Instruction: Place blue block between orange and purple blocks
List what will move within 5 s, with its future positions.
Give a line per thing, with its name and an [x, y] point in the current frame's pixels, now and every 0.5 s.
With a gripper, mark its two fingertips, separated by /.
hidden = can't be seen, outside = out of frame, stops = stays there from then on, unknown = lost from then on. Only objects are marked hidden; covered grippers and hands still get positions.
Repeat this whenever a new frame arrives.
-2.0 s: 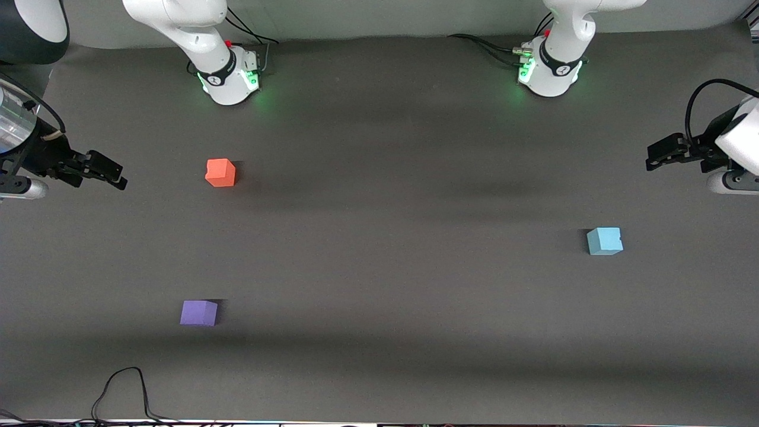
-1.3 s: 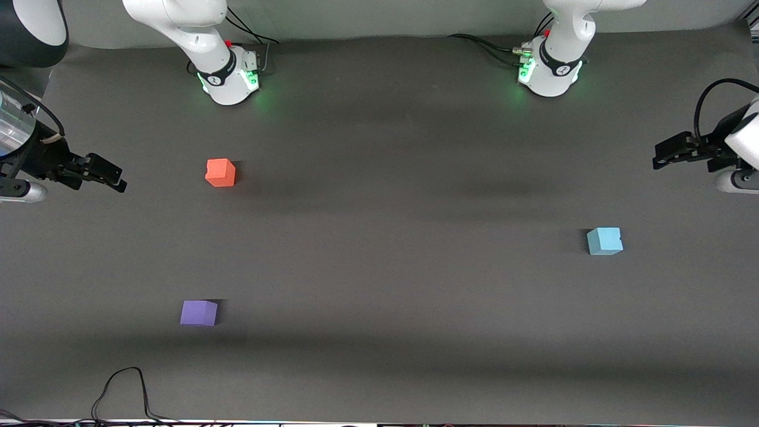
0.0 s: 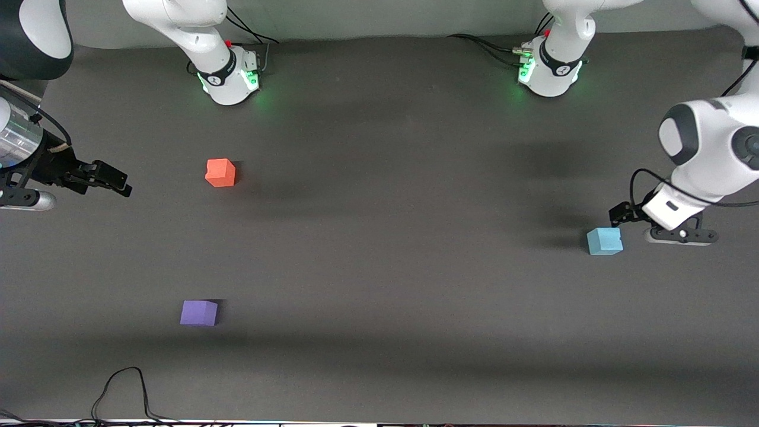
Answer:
light blue block: [605, 241] [605, 241] [605, 241] [605, 243] [601, 237] [564, 218] [489, 213] hidden hidden hidden [377, 206]
robot's left gripper: [614, 225]/[652, 227] [599, 240]/[633, 243] [593, 244]/[627, 248] [599, 248]/[618, 251] [613, 246]/[632, 248] [561, 226]/[579, 225] [453, 216]/[470, 213] [381, 212]/[395, 210] [366, 209]/[388, 208] [387, 222]/[422, 218] [560, 211]/[606, 208]
robot's right gripper: [87, 190]/[128, 193] [88, 190]/[128, 193] [88, 190]/[128, 193] [88, 190]/[128, 193] [88, 190]/[128, 193] [88, 190]/[128, 193] [88, 191]/[128, 193] [87, 191]/[127, 194] [87, 191]/[127, 194] [95, 194]/[134, 197] [120, 200]/[158, 200]

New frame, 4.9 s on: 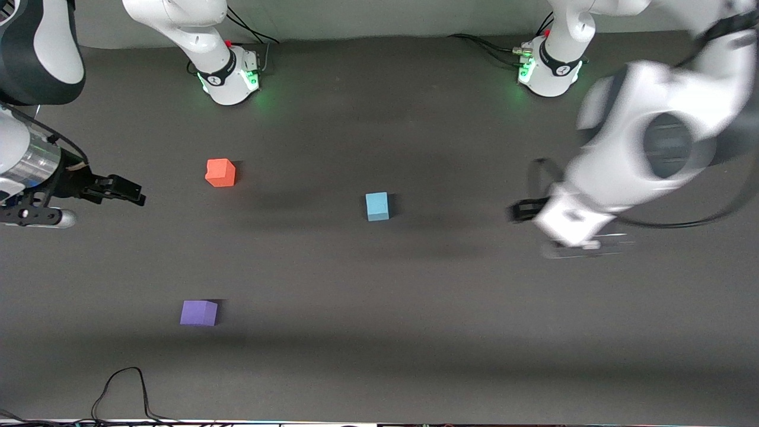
light blue block: [377, 206] [377, 206] [377, 206] [377, 206] [377, 206] [374, 207] [369, 207] [292, 215] [192, 217] [205, 227] [215, 229]
robot's left gripper: [521, 218]/[565, 214] [654, 188]/[701, 187] [661, 170]/[712, 170] [651, 168]/[702, 169] stops
robot's right gripper: [105, 200]/[144, 201] [208, 196]/[247, 194] [303, 213]/[340, 210] [364, 206]/[397, 203] [358, 209]/[389, 206] [359, 210]/[388, 207] [364, 211]/[381, 210] [290, 221]/[309, 221] [175, 220]/[194, 219] [195, 230]/[212, 229] [205, 232]/[221, 231]

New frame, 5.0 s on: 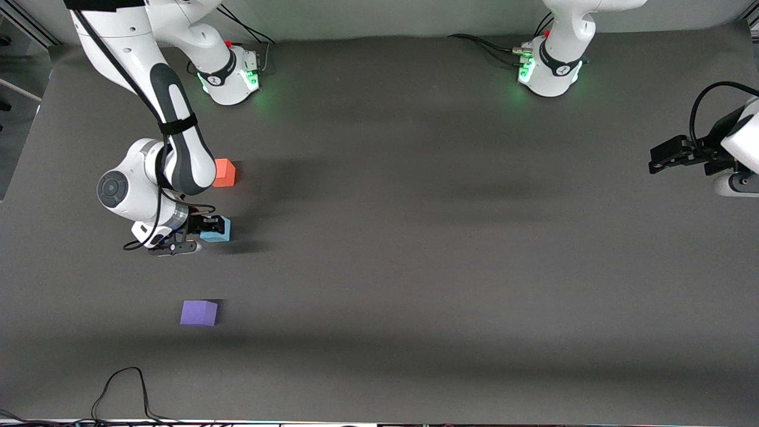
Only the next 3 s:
robot's right gripper: [205, 232]/[221, 231] [204, 234]/[220, 233] [201, 237]/[222, 235] [189, 239]/[217, 236] [139, 225]/[171, 221] [94, 176]/[132, 171] [105, 173]/[145, 168]

